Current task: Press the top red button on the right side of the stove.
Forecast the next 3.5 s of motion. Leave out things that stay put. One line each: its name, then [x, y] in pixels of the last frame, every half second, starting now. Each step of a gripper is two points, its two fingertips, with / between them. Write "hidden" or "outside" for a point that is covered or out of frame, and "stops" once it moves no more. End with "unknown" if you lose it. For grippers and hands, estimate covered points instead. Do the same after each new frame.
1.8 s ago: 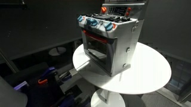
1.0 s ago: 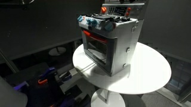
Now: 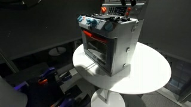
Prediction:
black robot gripper: [124, 6]/[133, 6] [125, 8]/[134, 8] [126, 9]/[136, 9] [127, 10]/[137, 10] [128, 11]/[138, 12] [124, 8]/[134, 8] [120, 4]/[130, 4] [117, 2]/[128, 1]

